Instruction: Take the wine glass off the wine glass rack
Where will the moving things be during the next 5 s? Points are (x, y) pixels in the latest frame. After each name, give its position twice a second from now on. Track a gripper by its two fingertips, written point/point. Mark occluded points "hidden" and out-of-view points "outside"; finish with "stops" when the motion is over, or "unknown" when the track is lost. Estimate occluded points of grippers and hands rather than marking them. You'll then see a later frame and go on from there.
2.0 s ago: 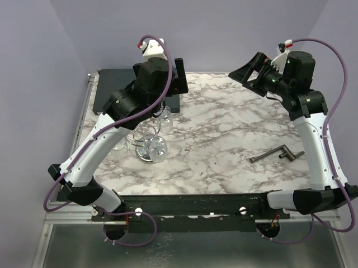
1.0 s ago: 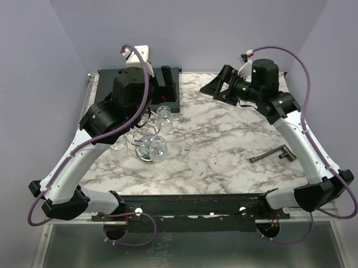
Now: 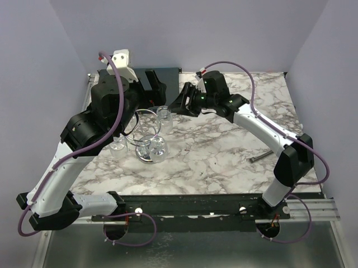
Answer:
clear wine glass: (165, 119) (165, 119) (164, 119) (164, 119) (166, 118) (170, 117) (174, 116) (185, 114) (205, 102) (219, 83) (220, 69)
robot's left gripper: (139, 87)/(165, 85) (139, 87)/(165, 85) (140, 88)/(165, 86) (140, 88)/(165, 86) (140, 88)/(165, 86) (140, 89)/(166, 86) (141, 89)/(167, 86) (145, 89)/(170, 87) (161, 84)/(183, 80) (189, 80)/(203, 72) (198, 71)/(204, 59)
robot's right gripper: (169, 108)/(177, 112) (168, 111)/(172, 113) (166, 111)/(168, 113) (166, 112)/(167, 112) (167, 111)/(167, 111) (170, 109)/(170, 109) (173, 108)/(173, 108) (183, 106)/(183, 106) (213, 92)/(213, 92) (229, 75)/(229, 75) (235, 61)/(235, 61)

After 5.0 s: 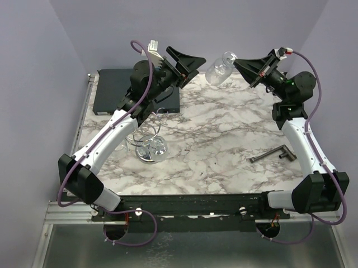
clear wine glass: (220, 69) (222, 64) (223, 60) (224, 58) (223, 61) (222, 67) (218, 69) hidden hidden hidden hidden
robot's left gripper: (197, 71)/(204, 60) (206, 72)/(210, 60) (211, 67)/(211, 58) (215, 65)/(214, 60) (222, 59)/(221, 58) (222, 65)/(223, 63) (224, 77)/(226, 76) (216, 104)/(219, 104) (210, 112)/(213, 112) (209, 114)/(211, 115) (209, 114)/(211, 115)
robot's right gripper: (235, 61)/(235, 61) (237, 56)/(237, 56) (238, 52)/(238, 52) (240, 49)/(240, 49) (237, 53)/(237, 53) (242, 55)/(237, 69) (258, 68)/(263, 84) (263, 76)/(271, 92) stops

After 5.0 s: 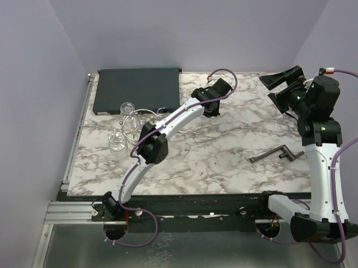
robot's left gripper: (209, 114)/(211, 115) (207, 114)/(211, 114) (207, 109)/(214, 110) (210, 103)/(217, 104) (211, 90)/(221, 90) (194, 77)/(206, 77) (170, 80)/(183, 79) stops
robot's right gripper: (262, 77)/(270, 93) (262, 79)/(269, 94) (261, 79)/(269, 94) (260, 79)/(268, 94) (253, 86)/(261, 99) (211, 110)/(220, 119) (170, 138)/(179, 143) (163, 140)/(169, 144) (160, 143)/(165, 146) (159, 145)/(162, 147) (160, 145)/(160, 146)

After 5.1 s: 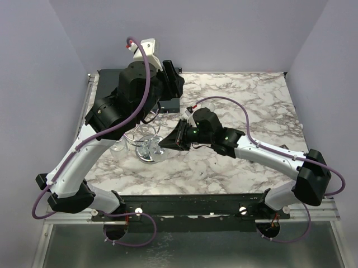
clear wine glass: (158, 149) (158, 149) (160, 149) (162, 149) (163, 149) (163, 150) (162, 150) (163, 151) (165, 152) stops
robot's left gripper: (169, 81)/(183, 80) (172, 81)/(185, 80) (177, 81)/(191, 80) (177, 81)/(191, 80) (175, 83)/(189, 81) (173, 87)/(187, 85) (172, 86)/(186, 84) (171, 88)/(184, 86) stops
robot's right gripper: (160, 145)/(160, 145) (160, 145)/(161, 145) (162, 144)/(162, 145) (163, 144)/(164, 144) (165, 145)/(165, 145) (164, 145)/(166, 146) (164, 145)/(166, 146) (165, 145)/(168, 147) (165, 146)/(167, 147) (166, 147)/(166, 147) (168, 148)/(168, 148)

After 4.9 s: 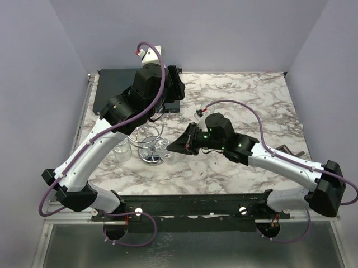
clear wine glass: (166, 151) (169, 152) (177, 153) (193, 138) (225, 93) (231, 64) (234, 49) (235, 47) (235, 46) (235, 45) (235, 52)
robot's left gripper: (170, 88)/(183, 86) (170, 88)/(184, 86) (173, 88)/(186, 86) (180, 82)/(194, 80) (190, 64)/(202, 61) (201, 67)/(209, 60) (206, 64)/(209, 54) (213, 57)/(212, 47) (224, 59)/(223, 49) (230, 57)/(228, 48) (229, 58)/(228, 53)
robot's right gripper: (168, 148)/(168, 148) (170, 150)/(170, 150) (178, 150)/(178, 150) (191, 137)/(191, 137) (228, 89)/(228, 89) (241, 58)/(241, 58) (246, 43)/(246, 43) (247, 39)/(247, 39) (248, 37)/(248, 37) (248, 39)/(248, 39) (251, 47)/(251, 47)

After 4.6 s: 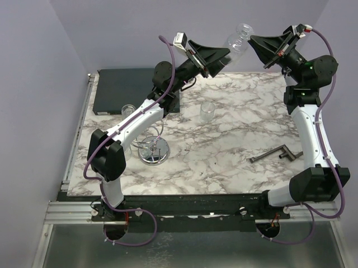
clear wine glass: (235, 45) (235, 53) (234, 61) (231, 67) (225, 87) (220, 109) hidden (202, 136) stops
robot's left gripper: (229, 57)/(228, 49) (228, 59)/(228, 54) (225, 62)/(226, 58) (228, 63)/(229, 62) (228, 82)/(228, 82) (224, 122)/(225, 122) (212, 137)/(212, 137) (207, 137)/(208, 137) (204, 135)/(210, 137) (205, 127)/(215, 130) (204, 106)/(217, 109)
robot's right gripper: (249, 39)/(249, 39) (251, 49)/(251, 49) (246, 63)/(246, 63) (241, 74)/(241, 76) (252, 86)/(261, 101) (251, 94)/(262, 109) (250, 95)/(260, 110) (248, 95)/(259, 110) (247, 95)/(258, 109) (248, 95)/(258, 109) (239, 95)/(249, 108)

